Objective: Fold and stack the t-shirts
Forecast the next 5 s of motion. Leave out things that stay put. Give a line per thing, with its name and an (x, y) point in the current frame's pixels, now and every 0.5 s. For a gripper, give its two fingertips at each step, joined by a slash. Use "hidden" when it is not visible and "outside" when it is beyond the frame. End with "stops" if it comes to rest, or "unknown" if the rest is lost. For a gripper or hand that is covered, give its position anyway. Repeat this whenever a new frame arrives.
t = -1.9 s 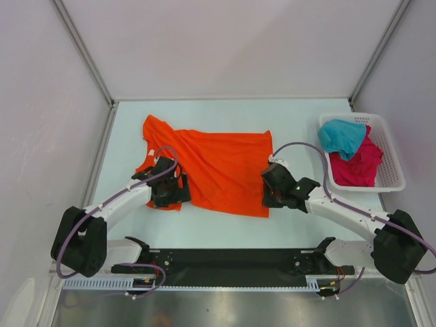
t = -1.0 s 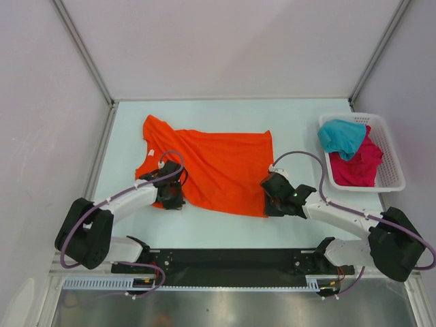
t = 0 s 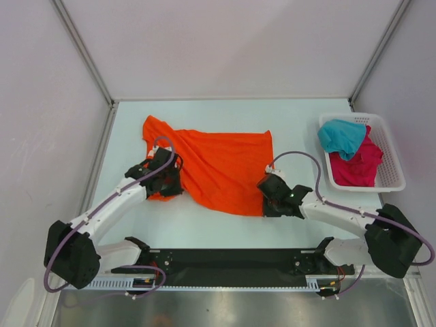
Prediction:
orange t-shirt: (212, 168) (229, 150) (235, 136) (234, 126) (229, 135) (223, 144) (218, 152) stops
robot's left gripper: (180, 192)/(180, 192) (143, 134)/(143, 134) (122, 85)/(122, 85) (140, 71)/(140, 71) (106, 37)/(106, 37) (139, 131)/(139, 131) (143, 161)/(143, 161) (142, 167)/(142, 167) (144, 163)/(144, 163) (149, 154)/(149, 154) (149, 151)/(149, 151)
robot's right gripper: (265, 212)/(265, 212) (301, 122)/(301, 122) (314, 77)/(314, 77) (319, 67)/(319, 67) (340, 60)/(340, 60) (301, 151)/(301, 151) (292, 182)/(292, 182) (294, 189)/(294, 189) (295, 180)/(295, 180) (296, 164)/(296, 164) (289, 158)/(294, 160)

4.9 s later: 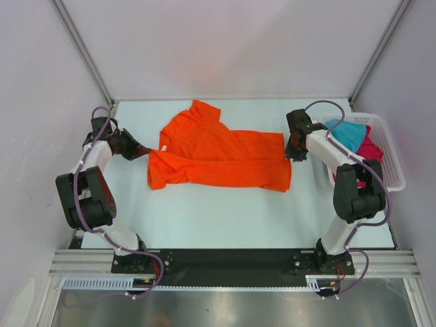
robot's left gripper: (149, 151)/(149, 151) (149, 162)/(149, 161) (143, 159)/(146, 156) (156, 173)/(159, 170) (153, 185)/(157, 182) (152, 187)/(156, 184) (153, 184)/(160, 180) (156, 183)/(156, 183) (154, 181)/(154, 181) (145, 179)/(145, 179) (146, 182)/(146, 182)
robot's right gripper: (290, 159)/(294, 160) (284, 171)/(291, 173) (279, 185)/(286, 187) (280, 190)/(287, 191) (279, 189)/(286, 190) (279, 188)/(286, 190) (280, 188)/(286, 190) (282, 191)/(288, 192) (290, 192)/(290, 192) (302, 187)/(302, 187) (284, 189)/(288, 190)

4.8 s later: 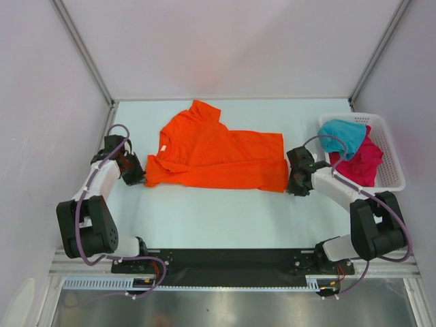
orange t-shirt: (217, 155) (217, 155) (217, 155) (217, 156) (218, 159) (218, 161) (218, 161) (219, 161) (219, 162) (219, 167) (219, 167)
robot's left gripper: (146, 181)/(146, 181) (146, 182)/(146, 182) (146, 182)/(146, 182) (145, 182)/(145, 182) (139, 184)/(139, 184) (136, 186)/(136, 186) (135, 186)/(135, 186) (135, 186)/(135, 186) (135, 187)/(135, 187) (131, 187)/(134, 184) (175, 178)/(178, 177)
robot's right gripper: (291, 192)/(294, 193) (282, 188)/(287, 189) (281, 189)/(281, 189) (289, 187)/(289, 187) (295, 193)/(295, 193) (296, 195)/(296, 195) (297, 195)/(297, 195) (300, 195)/(300, 195) (300, 195)/(300, 195) (297, 196)/(306, 200) (282, 192)/(291, 195)

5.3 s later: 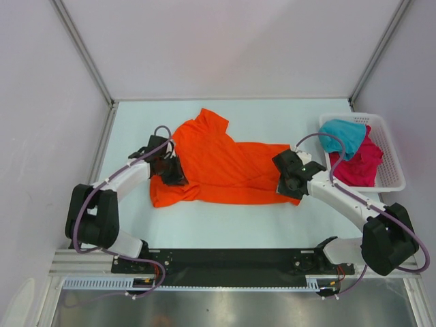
robot's left gripper: (184, 184)/(188, 183) (178, 187)/(182, 186) (180, 188)/(185, 187) (187, 188)/(187, 188) (191, 168)/(191, 168) (190, 164)/(192, 164) (186, 120)/(194, 117) (200, 117)/(204, 112) (194, 100)/(199, 97) (190, 117)/(195, 114) (195, 119)/(199, 116)
robot's right gripper: (282, 193)/(291, 195) (281, 193)/(290, 195) (281, 194)/(289, 196) (280, 194)/(288, 196) (280, 194)/(288, 196) (281, 195)/(289, 196) (278, 161)/(289, 164) (275, 153)/(289, 155) (268, 159)/(281, 160) stops

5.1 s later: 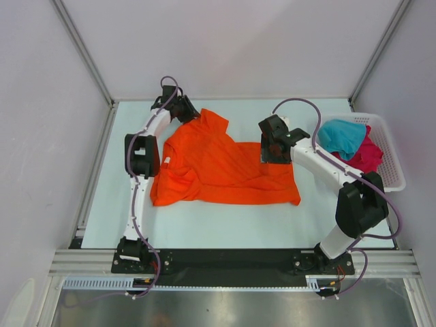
robot's left gripper: (196, 119)/(201, 116) (202, 118)/(202, 118) (200, 120)/(200, 120) (200, 116)/(200, 116) (200, 122)/(200, 122) (200, 122)/(200, 122) (200, 123)/(200, 123) (195, 123)/(195, 123) (184, 120)/(184, 120) (180, 133)/(180, 133) (175, 132)/(175, 132)
robot's right gripper: (266, 161)/(279, 162) (266, 161)/(278, 162) (266, 162)/(278, 162) (270, 164)/(282, 165) (283, 143)/(295, 145) (282, 147)/(294, 149) (288, 146)/(288, 146) (291, 142)/(291, 142) (295, 144)/(295, 144) (301, 151)/(301, 151) (307, 143)/(307, 143)

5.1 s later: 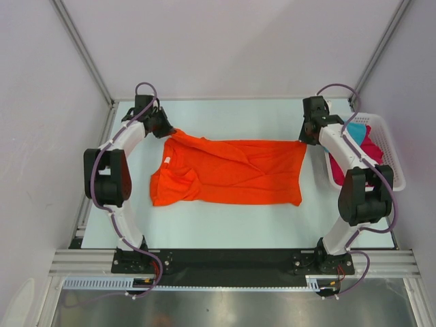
orange t-shirt: (223, 170) (224, 170) (224, 171) (222, 176) stops
robot's left gripper: (175, 132)/(175, 132) (172, 130)/(172, 130) (172, 129)/(172, 129) (170, 142)/(170, 142) (168, 161)/(168, 161) (163, 165)/(169, 161) (166, 150)/(172, 145) (171, 153)/(178, 148) (193, 158)/(199, 156) (195, 158)/(195, 158) (190, 150)/(190, 150)
robot's right gripper: (308, 142)/(308, 142) (311, 141)/(311, 141) (308, 142)/(308, 142) (302, 154)/(302, 154) (303, 174)/(303, 174) (298, 175)/(309, 177) (297, 167)/(309, 170) (298, 167)/(309, 170) (297, 168)/(309, 171) (298, 170)/(310, 173) (299, 171)/(311, 174)

